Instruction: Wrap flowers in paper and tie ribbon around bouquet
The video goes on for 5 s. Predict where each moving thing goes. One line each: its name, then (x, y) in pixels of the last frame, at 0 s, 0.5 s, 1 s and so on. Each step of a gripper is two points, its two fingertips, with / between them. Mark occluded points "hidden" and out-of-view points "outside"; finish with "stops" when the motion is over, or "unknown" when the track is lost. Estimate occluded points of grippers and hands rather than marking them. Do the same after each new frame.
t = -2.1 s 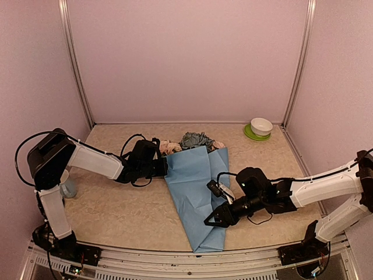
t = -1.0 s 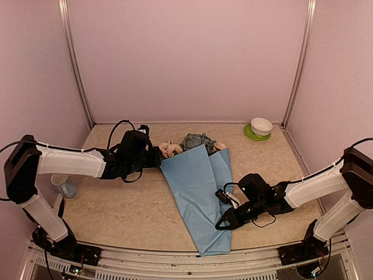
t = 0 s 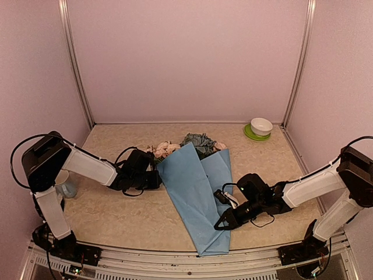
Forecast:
robot's left gripper: (158, 181)/(161, 181) (156, 169)/(159, 169) (162, 176)/(164, 176) (149, 168)/(150, 168) (202, 216)/(203, 216) (191, 221)/(191, 221) (170, 202)/(171, 202) (189, 216)/(189, 216) (201, 246)/(201, 246) (189, 229)/(190, 230) (174, 210)/(174, 210)

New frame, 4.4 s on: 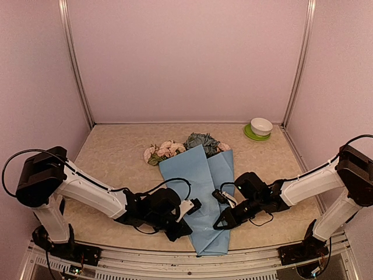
robot's left gripper: (190, 232)/(191, 232) (175, 211)/(175, 211) (192, 207)/(192, 208) (211, 216)/(212, 216) (211, 217)/(212, 217) (211, 217)/(212, 218) (198, 209)/(205, 213) (119, 197)/(134, 191) (68, 206)/(86, 189) (56, 203)/(67, 186) (57, 210)/(66, 194)
robot's right gripper: (214, 228)/(214, 228) (214, 228)/(215, 228) (214, 228)/(214, 228) (214, 223)/(219, 222) (218, 219)/(234, 218) (216, 224)/(220, 225) (218, 224)/(218, 224) (220, 223)/(220, 223) (221, 222)/(221, 222) stops

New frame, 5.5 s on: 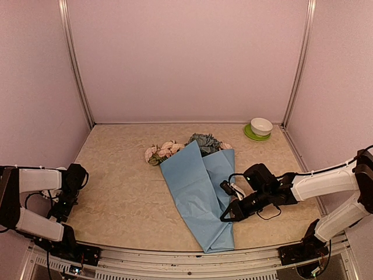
black ribbon: (59, 211) (59, 211) (58, 211) (58, 211) (58, 211) (58, 211) (58, 211) (57, 211) (62, 205) (74, 202) (110, 205)
robot's left gripper: (58, 218)/(66, 199) (59, 217)/(64, 204) (59, 212)/(60, 208) (55, 209)/(55, 207) (39, 220)/(42, 198) (41, 228)/(42, 213) (48, 221)/(48, 221) (46, 206)/(46, 206) (54, 166)/(54, 166) (111, 154)/(112, 154) (148, 147)/(151, 146)

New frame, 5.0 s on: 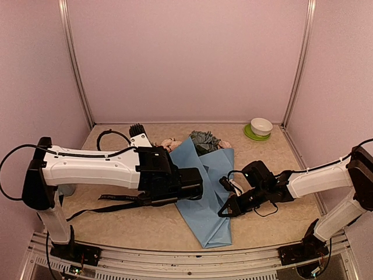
black ribbon: (111, 205) (113, 205) (121, 206) (128, 207) (133, 206) (138, 205) stops
robot's left gripper: (147, 145)/(149, 144) (144, 130)/(144, 130) (185, 164)/(185, 164) (201, 176)/(201, 176) (215, 180)/(215, 180) (219, 188)/(219, 188) (219, 188)/(219, 188) (217, 191)/(217, 191) (209, 190)/(222, 191) (177, 156)/(201, 157) (114, 195)/(137, 192)
robot's right gripper: (219, 214)/(219, 214) (219, 214)/(219, 214) (219, 214)/(220, 214) (222, 214)/(226, 214) (226, 203)/(232, 203) (225, 192)/(228, 192) (229, 190)/(240, 193) (217, 212)/(228, 215) (218, 215)/(218, 215) (222, 214)/(222, 214) (222, 213)/(222, 213)

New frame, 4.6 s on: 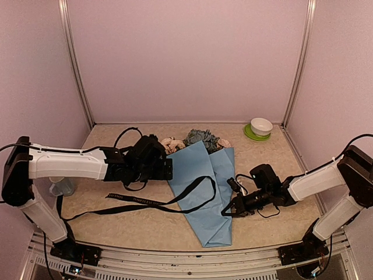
robot's left gripper: (148, 168)/(172, 168) (108, 198)/(130, 192) (109, 194)/(127, 187) (134, 189)/(134, 189) (130, 176)/(130, 176) (139, 194)/(162, 192) (140, 200)/(160, 199) (143, 197)/(143, 197) (142, 196)/(156, 195) (138, 203)/(152, 195) (160, 200)/(173, 192)

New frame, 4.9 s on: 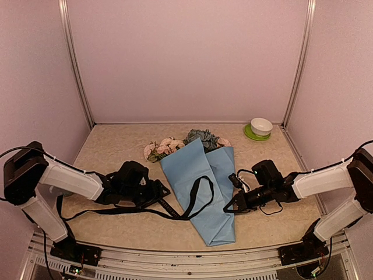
flower bouquet in blue paper: (198, 178) (198, 178) (198, 178) (200, 171) (202, 164) (204, 160) (205, 158) stops
black ribbon: (145, 206) (147, 206) (148, 205) (148, 205) (147, 205) (147, 207) (147, 212) (147, 213) (147, 213) (151, 220) (157, 227)
robot's left gripper: (157, 200)/(169, 192) (171, 197)/(176, 194) (163, 198)/(163, 198) (179, 208)/(189, 212) (163, 209)/(177, 218) (163, 214)/(172, 220) (166, 224)/(177, 235) (187, 204)/(196, 212) (193, 212)/(194, 213) (233, 212)/(233, 213) (274, 227)/(274, 227)
robot's right gripper: (225, 210)/(225, 210) (224, 210)/(225, 210) (224, 209)/(224, 209) (225, 209)/(225, 209) (227, 188)/(227, 188) (233, 181)/(233, 181) (233, 177)/(233, 177) (233, 176)/(233, 176) stops

